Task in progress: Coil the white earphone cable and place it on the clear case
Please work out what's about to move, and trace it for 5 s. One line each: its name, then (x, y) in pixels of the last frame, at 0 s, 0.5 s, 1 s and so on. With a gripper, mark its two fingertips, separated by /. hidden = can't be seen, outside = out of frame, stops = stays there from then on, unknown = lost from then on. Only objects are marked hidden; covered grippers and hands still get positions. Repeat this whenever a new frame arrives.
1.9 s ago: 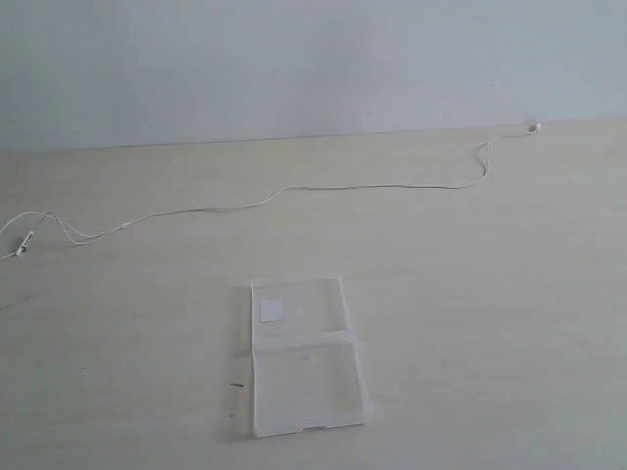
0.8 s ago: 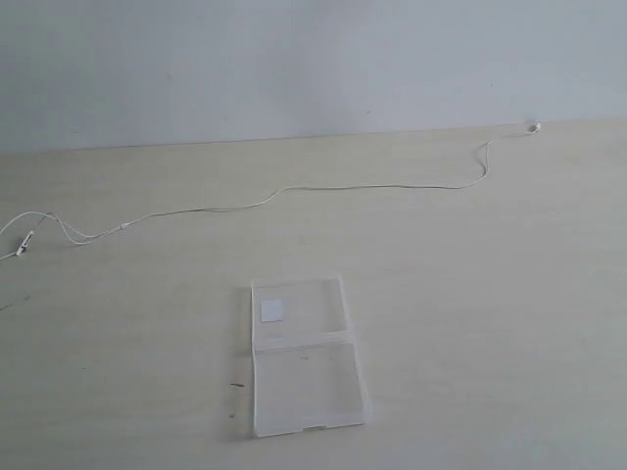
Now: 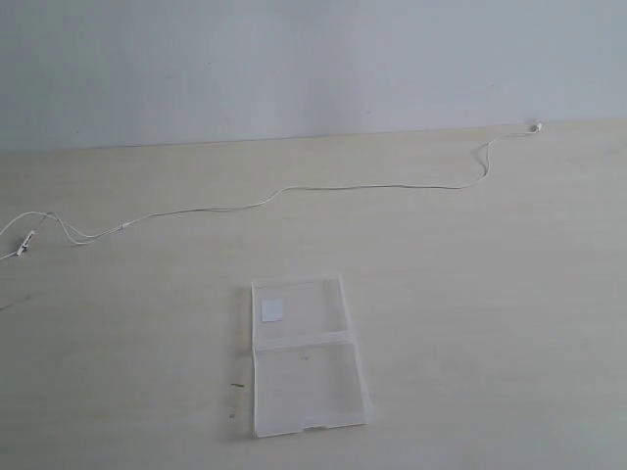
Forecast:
white earphone cable: (255, 204) (255, 204) (255, 204) (255, 204) (255, 204) (255, 204) (255, 204) (255, 204) (255, 204) (255, 206) (253, 220)
robot's right gripper: outside (461, 21)/(461, 21) (369, 121)/(369, 120) (312, 119)/(312, 119) (313, 165)/(313, 164) (318, 155)/(318, 154) (317, 170)/(317, 170) (314, 167)/(314, 166) (313, 177)/(313, 177) (316, 197)/(316, 196) (331, 221)/(331, 221)

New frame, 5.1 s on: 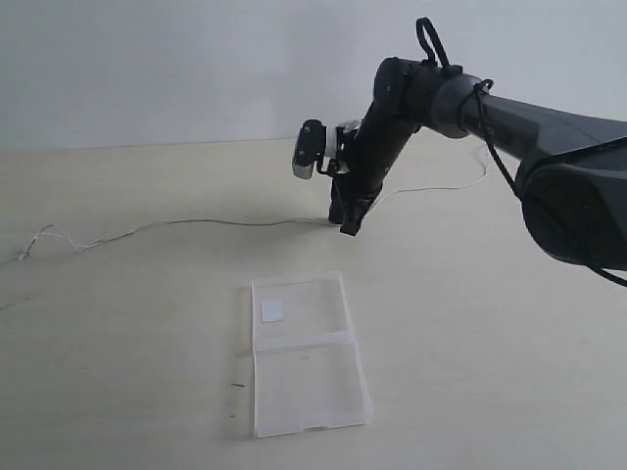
robot's right gripper: (335, 221)/(335, 221) (326, 201)/(329, 190) (311, 206)/(320, 183) (309, 210)/(319, 188) (311, 209)/(316, 199) (316, 204)/(316, 204) (317, 159)/(318, 158) (317, 183)/(323, 171) (319, 189)/(320, 189) (324, 215)/(324, 215) (332, 236)/(332, 236)

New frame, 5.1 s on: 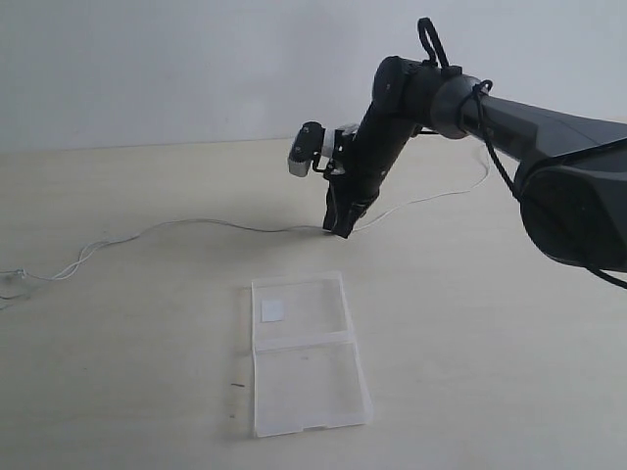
white earphone cable: (249, 229) (249, 233) (249, 233) (249, 233) (249, 233) (249, 233) (247, 223) (241, 197) (237, 182) (245, 223) (245, 223)
robot's right gripper: (333, 235)/(333, 235) (331, 216)/(333, 206) (318, 212)/(322, 201) (314, 224)/(318, 213) (310, 226)/(315, 216) (317, 226)/(319, 221) (327, 208)/(327, 208) (305, 135)/(305, 135) (314, 32)/(315, 32) (353, 84)/(354, 84) (274, 259)/(294, 244)

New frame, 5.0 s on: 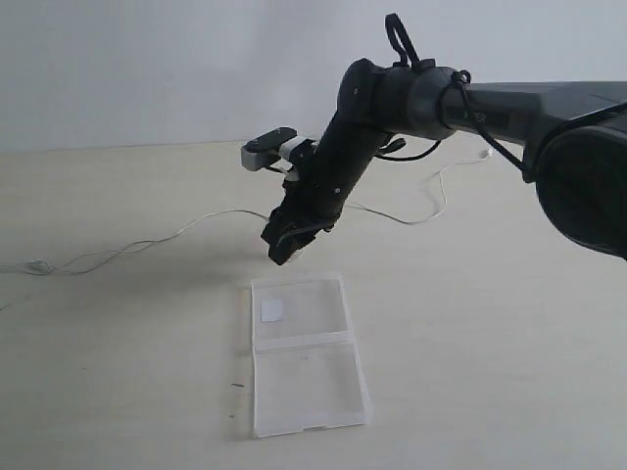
white earphone cable: (245, 223) (245, 223) (245, 223) (243, 215) (238, 176) (276, 132) (360, 154) (365, 155) (379, 149) (371, 148) (381, 148)
robot's right gripper: (274, 259)/(294, 244) (268, 258)/(290, 243) (262, 256)/(285, 243) (279, 248)/(280, 248) (261, 86)/(262, 85) outside outside outside outside outside outside

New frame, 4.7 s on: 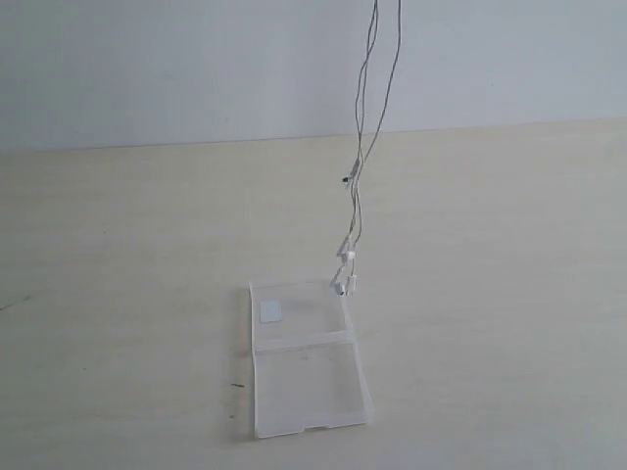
white earphone cable: (362, 149) (393, 147) (379, 127) (363, 152) (383, 140) (380, 138) (359, 141) (372, 113) (401, 73) (375, 114) (337, 121)
robot's left gripper: outside outside (161, 205)/(161, 205) (275, 141)/(315, 166) (348, 127)/(396, 153) (363, 98)/(414, 120) (385, 119)/(392, 122) (376, 103)/(378, 103) (361, 33)/(362, 33) (343, 31)/(344, 31) (337, 6)/(339, 6)
robot's right gripper: outside outside outside outside outside outside outside outside outside (477, 102)/(478, 101) (420, 129)/(465, 106)

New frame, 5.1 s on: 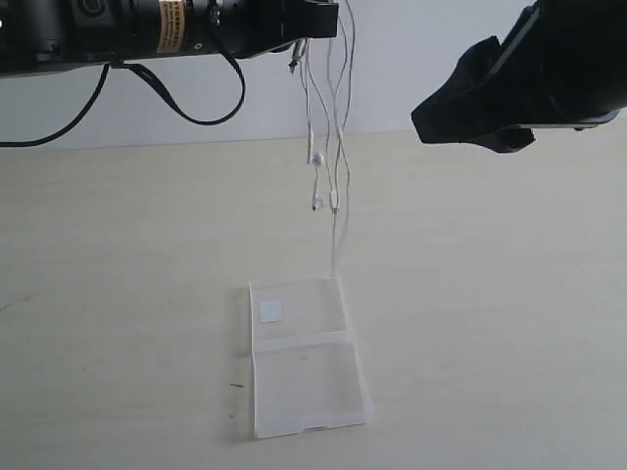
white earphone cable: (329, 122) (307, 112) (290, 105) (292, 115) (307, 120) (307, 116) (291, 113) (290, 111) (295, 110) (299, 112) (308, 109)
robot's left gripper: (331, 8)/(333, 8) (309, 13)/(311, 13) outside outside outside outside outside outside stops
robot's right gripper: (417, 129)/(471, 101) (427, 127)/(486, 102) (424, 152)/(481, 127) (421, 182)/(477, 157) (320, 180)/(373, 137) (285, 133)/(340, 96) (276, 117)/(329, 74) (253, 122)/(307, 81) (252, 112)/(291, 89) (263, 105)/(281, 95) (269, 104)/(286, 95)

